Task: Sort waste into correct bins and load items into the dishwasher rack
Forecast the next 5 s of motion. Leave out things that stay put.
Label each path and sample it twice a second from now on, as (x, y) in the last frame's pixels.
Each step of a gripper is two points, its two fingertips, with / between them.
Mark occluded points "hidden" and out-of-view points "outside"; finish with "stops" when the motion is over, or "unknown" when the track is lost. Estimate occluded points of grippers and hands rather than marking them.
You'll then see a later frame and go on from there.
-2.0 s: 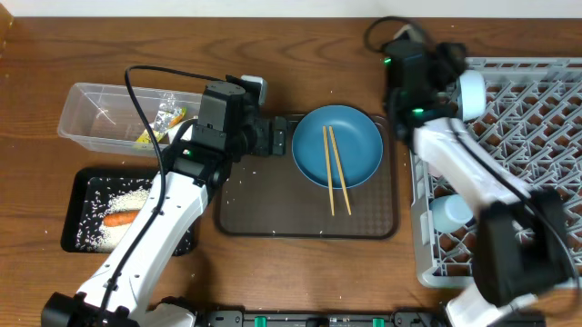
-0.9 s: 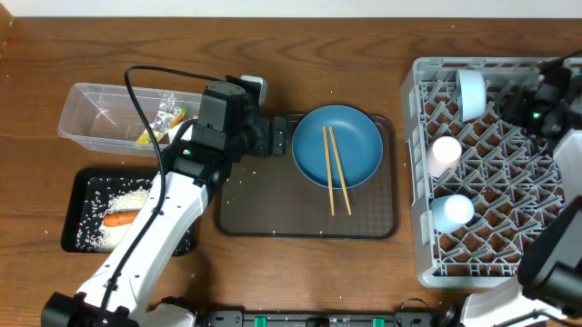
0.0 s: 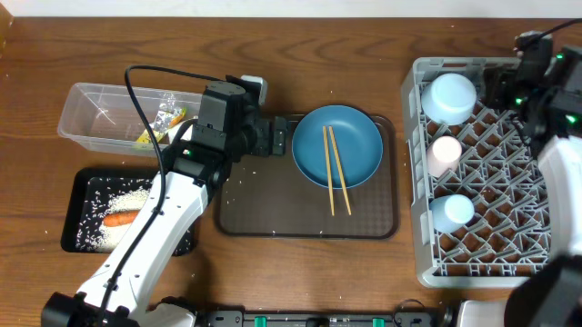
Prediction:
robot's left gripper: (245, 116)/(288, 125) (246, 115)/(288, 123) (246, 115)/(288, 123) (246, 115)/(288, 123) (246, 113)/(288, 121) (246, 112)/(289, 121) (246, 112)/(289, 120) (246, 112)/(289, 120) (238, 105)/(282, 112) (207, 105)/(251, 101) (207, 105)/(251, 101)
robot's right gripper: (487, 68)/(500, 69) (475, 78)/(523, 81) (472, 85)/(520, 89) (472, 85)/(520, 89) (472, 85)/(520, 89) (472, 85)/(520, 89) (471, 85)/(517, 90) (416, 127)/(436, 136) (354, 138)/(375, 138) (338, 159)/(357, 157) (335, 169)/(350, 168)

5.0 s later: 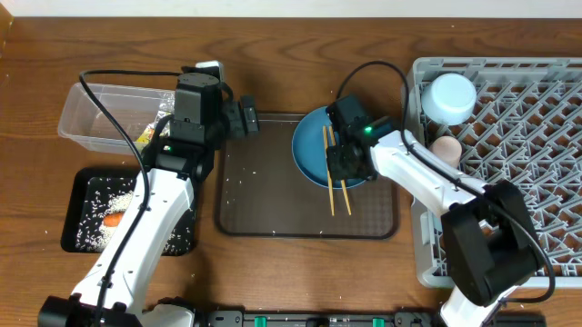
wooden chopstick: (340, 171) (341, 170) (384, 164) (473, 156) (501, 173) (497, 170) (478, 192) (471, 196) stops
robot's right gripper: (335, 169)/(350, 168) (339, 170)/(340, 170) (361, 147)/(361, 146) (474, 157)/(475, 157) (501, 172)/(502, 172) (496, 169)/(497, 169) (491, 167)/(503, 166) (462, 153)/(472, 153) (371, 124)/(378, 123) (316, 147)/(328, 145) (322, 158)/(332, 156)

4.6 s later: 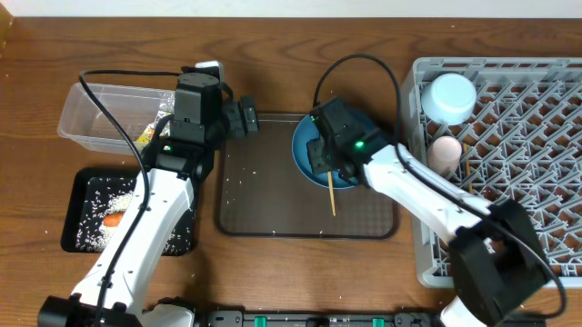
wooden chopstick: (329, 171) (329, 171) (329, 171) (333, 172) (405, 172) (490, 169) (500, 169) (490, 175) (487, 183) (486, 189) (486, 189)
robot's right gripper: (316, 152)/(329, 149) (324, 160)/(334, 158) (326, 164)/(333, 163) (329, 164)/(329, 164) (396, 146)/(397, 146) (507, 157)/(507, 157) (496, 164)/(497, 164) (484, 169)/(491, 168) (483, 168)/(492, 166) (447, 126)/(459, 127) (379, 125)/(392, 124)

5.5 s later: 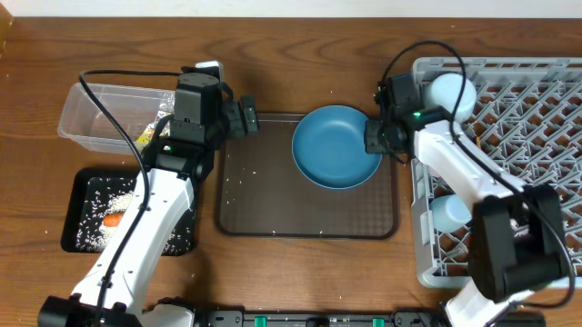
dark blue plate: (337, 146) (341, 138) (425, 115) (580, 141) hidden hidden hidden hidden (545, 177) stops
robot's right gripper: (370, 141)/(386, 141) (374, 139)/(374, 139) (508, 111)/(508, 111) outside outside outside outside outside (479, 103)/(524, 95) (451, 78)/(511, 78) (444, 78)/(501, 79)

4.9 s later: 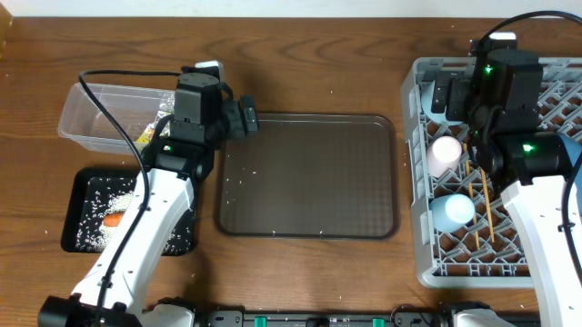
robot's right gripper: (444, 78)/(502, 78) (443, 78)/(501, 79) (443, 78)/(501, 79) (443, 78)/(501, 79) (443, 78)/(501, 79) (443, 78)/(501, 79) (446, 88)/(505, 89) (496, 137)/(572, 144) (501, 195)/(578, 203) (520, 198)/outside (552, 217)/outside

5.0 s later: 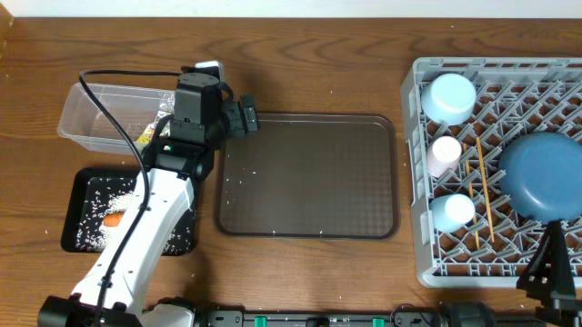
robot's right gripper: (552, 217)/outside (534, 191)/outside (494, 182)/(563, 183) (463, 171)/(521, 174) (446, 175)/(499, 177) (434, 185)/(485, 186) (438, 185)/(491, 187) stops

